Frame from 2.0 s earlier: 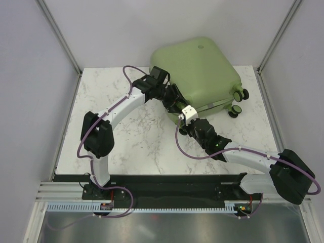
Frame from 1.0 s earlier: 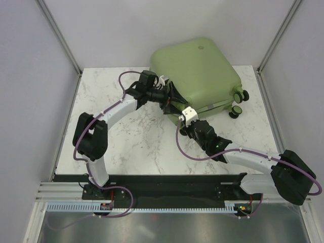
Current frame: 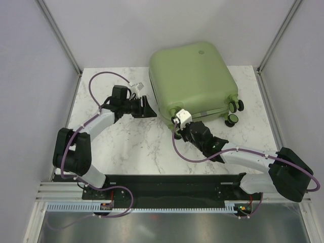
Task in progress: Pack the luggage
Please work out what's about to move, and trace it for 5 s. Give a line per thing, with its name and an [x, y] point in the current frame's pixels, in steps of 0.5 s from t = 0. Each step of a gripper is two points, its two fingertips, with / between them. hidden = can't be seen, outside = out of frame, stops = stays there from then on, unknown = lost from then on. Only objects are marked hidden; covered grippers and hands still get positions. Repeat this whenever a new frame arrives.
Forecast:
robot's left gripper: [151, 115]/[156, 115] [152, 113]/[158, 115] [154, 112]/[159, 113] [160, 113]/[160, 113] [161, 113]/[161, 113] [163, 113]/[163, 113] [164, 113]/[164, 113] [172, 125]/[172, 125] [164, 123]/[165, 123] [162, 125]/[166, 125] [163, 128]/[168, 128]
robot's right gripper: [178, 127]/[178, 127] [176, 127]/[176, 127] [176, 127]/[176, 127] [176, 127]/[176, 127] [175, 128]/[175, 128] [171, 127]/[171, 127] [166, 122]/[166, 122] [160, 118]/[160, 118] [159, 120]/[159, 120] [161, 122]/[161, 122] [161, 123]/[161, 123]

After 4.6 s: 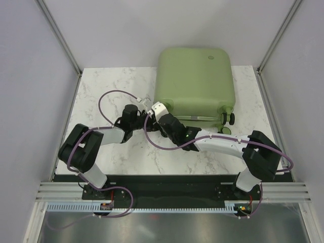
green wheeled suitcase: [195, 87] [196, 87] [198, 86] [202, 84] [204, 84] [208, 83] [206, 84] [203, 86] stops
robot's left gripper: [162, 126]/[167, 126] [164, 129]/[167, 129] [171, 129]/[171, 129] [178, 128]/[178, 128] [183, 128]/[183, 128] [192, 131]/[192, 131] [184, 132]/[185, 132] [176, 125]/[181, 125] [168, 125]/[173, 126] [165, 129]/[171, 130] [170, 127]/[175, 128]
robot's right gripper: [161, 122]/[161, 122] [162, 123]/[162, 123] [165, 121]/[165, 121] [172, 120]/[172, 120] [176, 121]/[176, 121] [145, 121]/[145, 121] [169, 97]/[170, 97] [193, 90]/[206, 88] [177, 111]/[189, 108] [176, 116]/[183, 114] [181, 115]/[182, 115]

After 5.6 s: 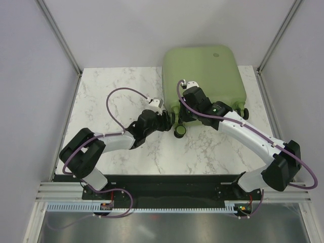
green wheeled suitcase: [203, 86] [203, 86] [203, 86] [203, 86] [203, 86] [204, 86] [206, 85] [208, 84] stops
robot's left gripper: [168, 120]/[175, 121] [169, 122]/[176, 123] [170, 124]/[177, 125] [176, 123]/[176, 123] [170, 121]/[170, 121] [158, 111]/[165, 114] [161, 115]/[167, 121] [168, 105]/[173, 112] [173, 102]/[177, 111] [176, 105]/[179, 114] [178, 108]/[180, 112]
robot's right gripper: [180, 116]/[181, 116] [180, 115]/[181, 115] [180, 115]/[181, 115] [180, 116]/[181, 116] [179, 118]/[180, 117] [181, 117]/[182, 117] [192, 116]/[193, 116] [200, 115]/[201, 115] stops

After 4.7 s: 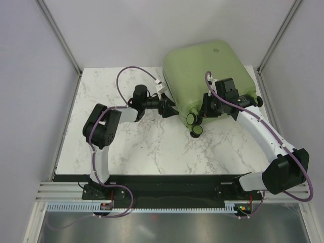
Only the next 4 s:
robot's left gripper: [176, 105]/[179, 113] [179, 111]/[179, 112] [179, 112]/[179, 112] [181, 116]/[181, 116] [191, 124]/[191, 124] [194, 125]/[194, 126] [186, 128]/[194, 134] [140, 121]/[156, 121] [128, 120]/[145, 118]
robot's right gripper: [200, 115]/[201, 115] [200, 114]/[201, 114] [200, 114]/[201, 114] [200, 114]/[201, 114] [202, 115]/[203, 115] [203, 116]/[204, 116] [203, 115]/[208, 115] [214, 110]/[233, 112] [224, 106]/[243, 110]

